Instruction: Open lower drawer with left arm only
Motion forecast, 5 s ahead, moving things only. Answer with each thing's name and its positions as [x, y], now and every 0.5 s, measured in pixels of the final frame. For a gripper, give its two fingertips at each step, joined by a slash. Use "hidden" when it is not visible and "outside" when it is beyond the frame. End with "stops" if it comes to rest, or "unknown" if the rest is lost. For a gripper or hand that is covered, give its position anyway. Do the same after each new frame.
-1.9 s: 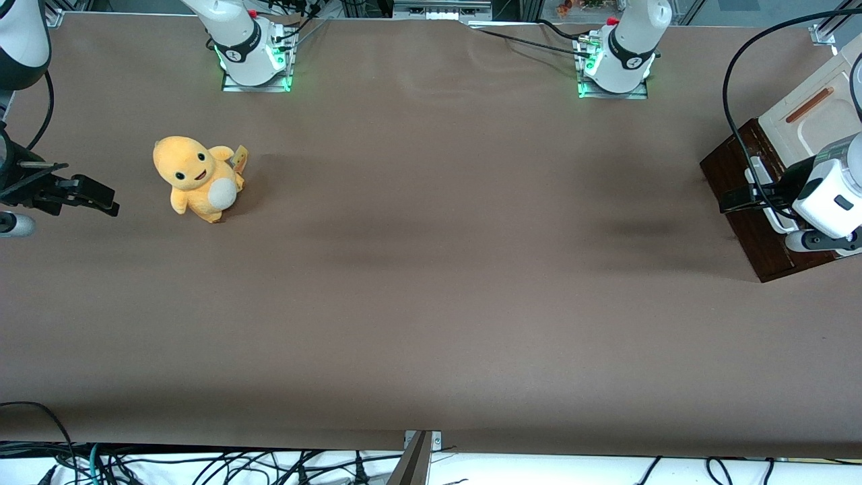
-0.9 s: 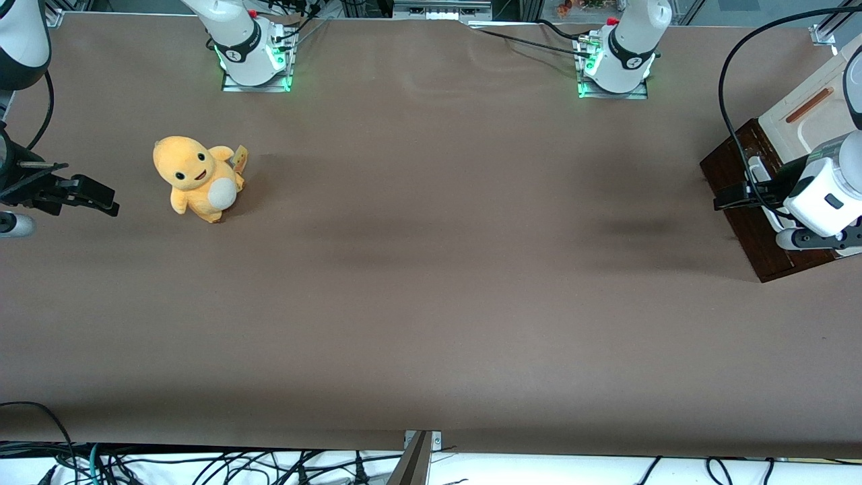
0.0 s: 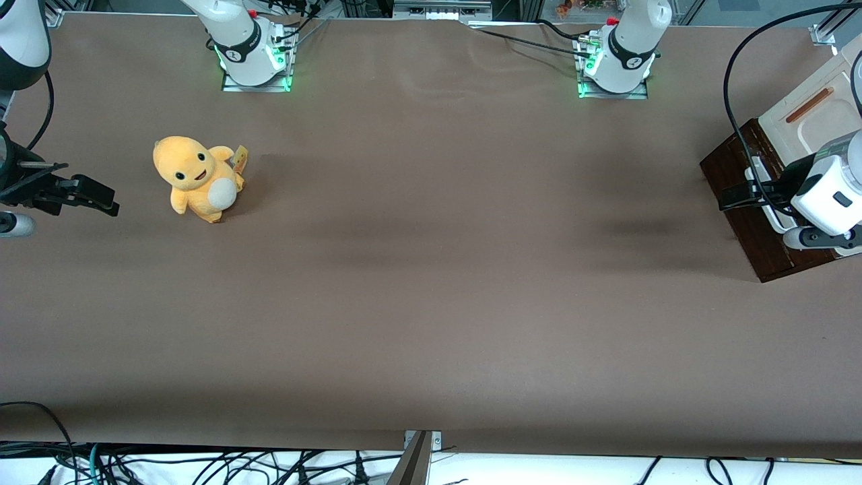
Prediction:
gripper: [722, 205]/[772, 203] [722, 205]/[773, 203] [717, 203]/[770, 201] [702, 202]/[756, 197] [681, 204]/[735, 195] [693, 217]/[743, 199] [688, 220]/[733, 200] [694, 231]/[734, 210] [704, 233]/[741, 212] [717, 229]/[752, 209] [736, 225]/[771, 206]

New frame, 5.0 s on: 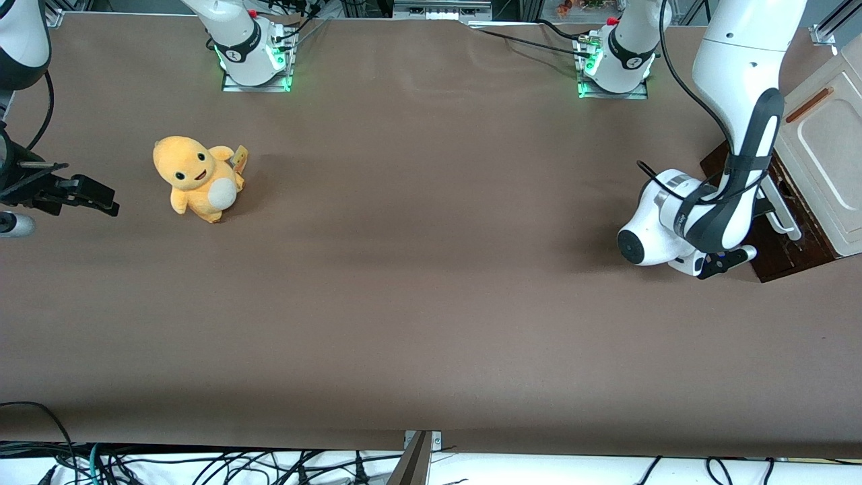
gripper: [736, 225]/[771, 206] [740, 223]/[774, 205] [747, 218]/[781, 200] [749, 214]/[780, 198] [757, 212]/[785, 197] [762, 210]/[784, 198] [762, 209]/[782, 199] [764, 207]/[779, 200] stops

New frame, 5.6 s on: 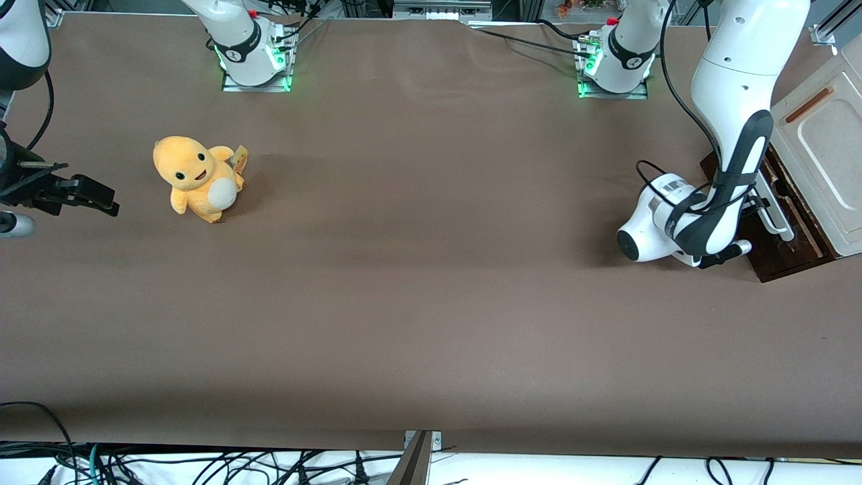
dark wooden drawer with white handle: [776, 199] [774, 199] [771, 199] [770, 199] [767, 199] [763, 199] [760, 198] [760, 198] [760, 198] [754, 196] [753, 195]
gripper: [761, 204]/[768, 201] [759, 204]/[765, 201] [754, 206]/[760, 202] [750, 206]/[756, 203] [747, 207]/[753, 204] [742, 206]/[748, 203] [736, 204]/[742, 201] [736, 204]/[742, 201] [736, 204]/[742, 201] [729, 201]/[735, 197] [729, 201]/[735, 197]

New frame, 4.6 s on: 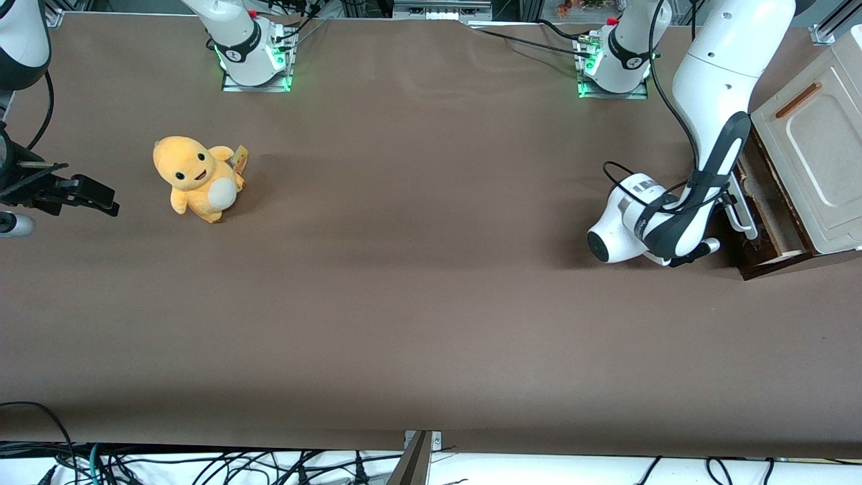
gripper: [729, 201]/[735, 197] [729, 201]/[735, 197] [729, 201]/[735, 197] [729, 201]/[735, 197] [729, 201]/[735, 197] [728, 200]/[735, 197] [720, 198]/[726, 195] [714, 198]/[736, 185] [713, 200]/[740, 184] [699, 202]/[727, 185] [676, 210]/[710, 189]

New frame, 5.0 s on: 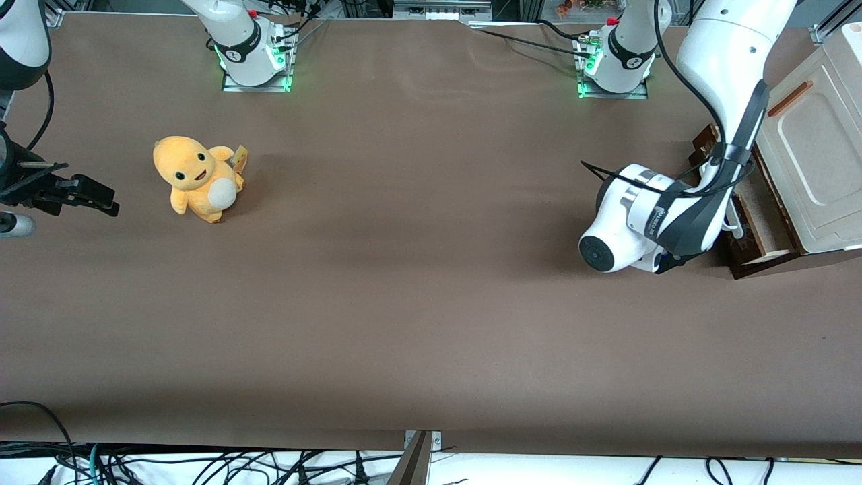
gripper: [675, 211]/[709, 190] [664, 214]/[704, 194] [651, 218]/[698, 202] [676, 214]/[730, 205] [695, 212]/[750, 209] [725, 200]/[783, 202] [739, 193]/[794, 200] [744, 195]/[800, 203] [749, 200]/[803, 207] stops

